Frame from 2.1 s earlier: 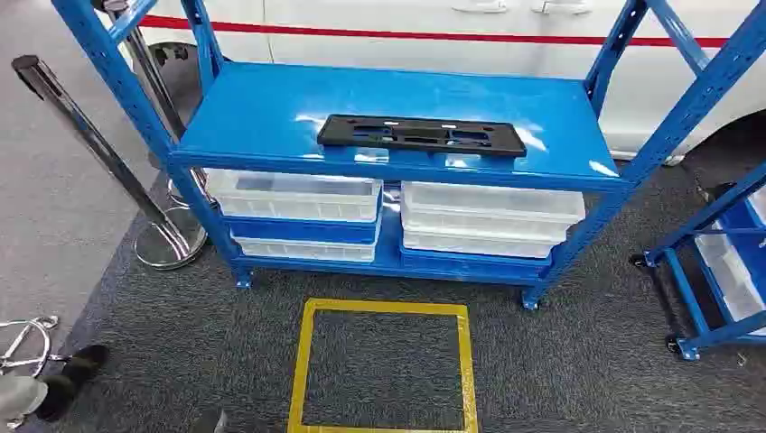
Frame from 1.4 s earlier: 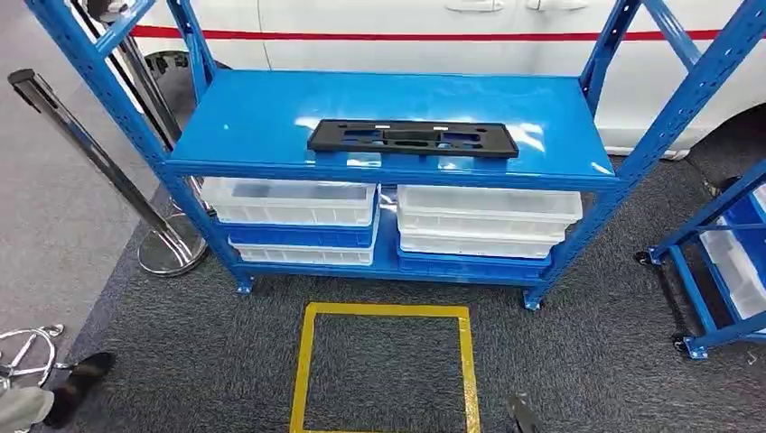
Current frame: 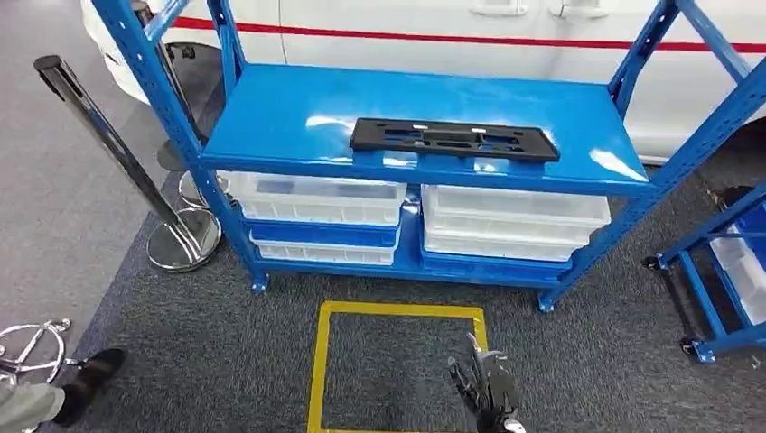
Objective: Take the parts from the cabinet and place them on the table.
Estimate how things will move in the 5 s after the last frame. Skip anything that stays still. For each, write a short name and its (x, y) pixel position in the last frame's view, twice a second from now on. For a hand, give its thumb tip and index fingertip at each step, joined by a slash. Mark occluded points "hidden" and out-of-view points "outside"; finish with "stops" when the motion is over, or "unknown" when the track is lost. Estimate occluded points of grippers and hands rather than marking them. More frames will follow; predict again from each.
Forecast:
black license plate holder: (455, 139) (413, 133) (406, 133) (391, 130) (402, 128) (397, 130) (387, 130) (385, 129) (394, 130) (384, 136) (387, 146)
right robot hand: (455, 361)/(469, 335) (468, 361)/(467, 335) (461, 361)/(467, 333) (456, 300)/(473, 260) (416, 267)/(421, 195) (431, 261)/(445, 188) (440, 261)/(456, 189) (452, 263)/(470, 192) (458, 256)/(476, 184) (462, 250)/(488, 181) (452, 248)/(479, 178)
left robot hand: outside outside outside (227, 414)/(223, 431) (244, 416)/(237, 431) outside outside (260, 422)/(254, 431) (263, 419)/(256, 431) stops

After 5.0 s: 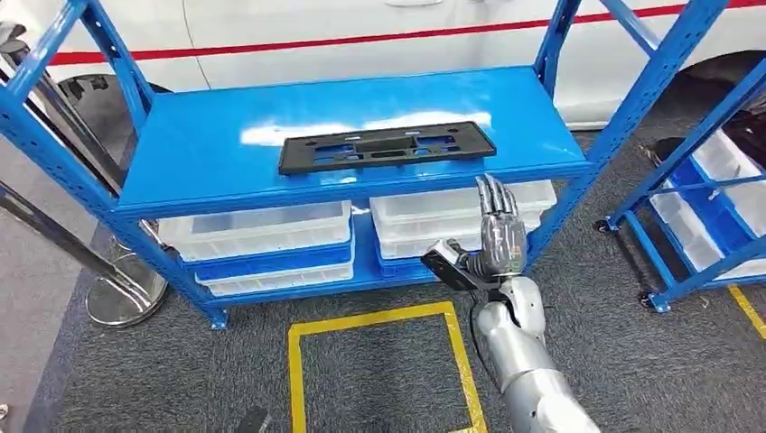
black license plate holder: (387, 146) (379, 164) (377, 180) (378, 191) (371, 198) (364, 205) (372, 210) (369, 214) (373, 219) (374, 226) (366, 233)
right robot hand: (452, 248)/(479, 178) (442, 253)/(465, 184) (428, 258)/(448, 188) (416, 263)/(433, 192) (407, 268)/(421, 196) (397, 273)/(408, 200) (399, 267)/(397, 199) (401, 263)/(388, 199) (394, 266)/(375, 205) (389, 272)/(366, 215) (387, 278)/(361, 224)

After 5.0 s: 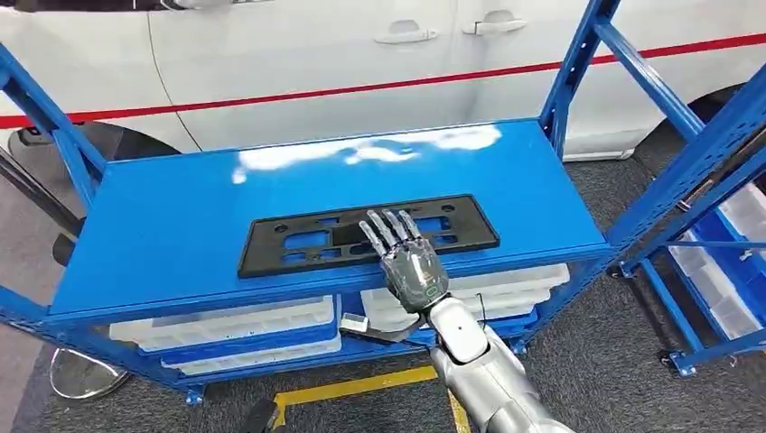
black license plate holder: (366, 233) (372, 239) (377, 245) (383, 251) (367, 256) (385, 252) (384, 250) (386, 231) (404, 200) (417, 185) (429, 173)
right robot hand: (387, 278)/(361, 224) (386, 278)/(361, 224) (386, 278)/(360, 224) (385, 278)/(359, 224) (388, 278)/(360, 224) (387, 272)/(370, 248) (388, 273)/(373, 250) (400, 250)/(382, 222) (425, 220)/(409, 188) (441, 208)/(429, 173) (453, 199)/(446, 164)
left robot hand: (278, 409)/(267, 429) (275, 408)/(265, 429) (272, 407)/(263, 428) (269, 406)/(261, 427) (270, 406)/(262, 427) (267, 404)/(259, 427) (272, 402)/(263, 426) (263, 399)/(254, 425) (263, 401)/(254, 426) stops

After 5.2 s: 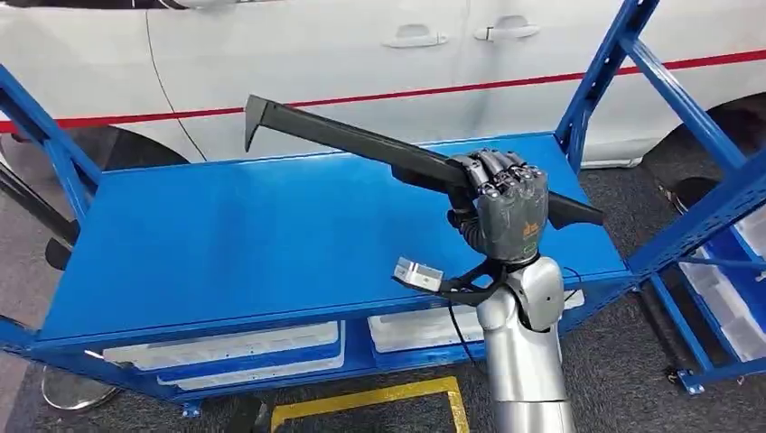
black license plate holder: (433, 169) (433, 166) (419, 173) (390, 200) (369, 224) (361, 227) (360, 211) (362, 200) stops
right robot hand: (458, 196)/(452, 160) (461, 195)/(455, 161) (451, 204)/(442, 172) (426, 228)/(412, 198) (408, 249)/(391, 219) (400, 252)/(381, 221) (404, 239)/(384, 205) (413, 233)/(393, 197) stops
left robot hand: (264, 407)/(256, 428) (265, 404)/(257, 427) (264, 407)/(255, 428) (267, 408)/(259, 429) (271, 403)/(262, 426) (275, 401)/(265, 425) (276, 403)/(264, 425) (272, 403)/(260, 425) (277, 399)/(269, 422) (283, 397)/(280, 420) (287, 394)/(286, 418)

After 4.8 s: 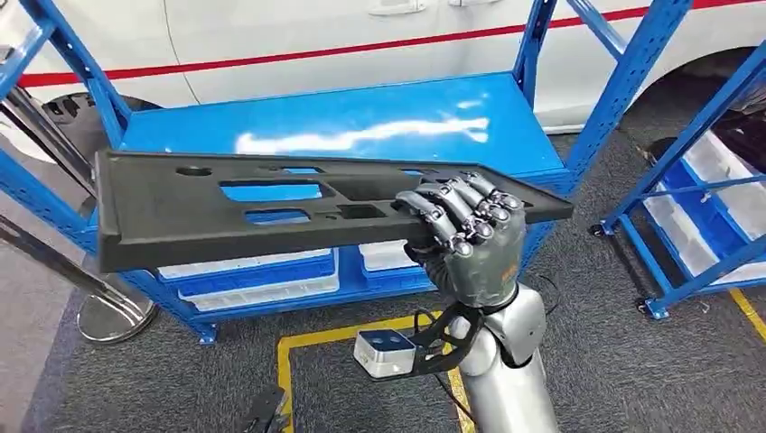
black license plate holder: (363, 200) (362, 201) (360, 202) (359, 201) (357, 201) (354, 201) (353, 201) (352, 200) stops
right robot hand: (416, 232)/(396, 197) (416, 233)/(395, 197) (414, 233)/(392, 197) (412, 233)/(391, 197) (411, 233)/(389, 197) (409, 233)/(387, 197) (409, 233)/(386, 196) stops

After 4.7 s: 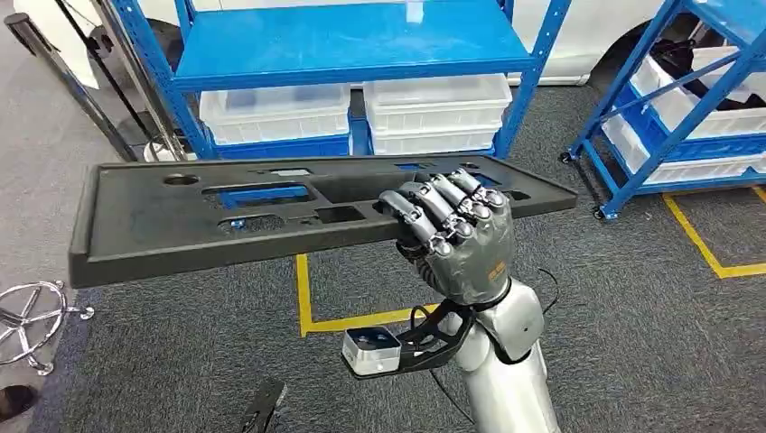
black license plate holder: (347, 201) (346, 201) (345, 200) (343, 200) (341, 198) (339, 198) (336, 197) (330, 203) (326, 207) (327, 209) (331, 212)
right robot hand: (405, 232)/(381, 196) (404, 231)/(379, 196) (403, 230)/(377, 195) (402, 229)/(375, 195) (399, 228)/(373, 194) (398, 227)/(371, 192) (396, 226)/(370, 191) (389, 230)/(363, 195) (383, 233)/(358, 199) stops

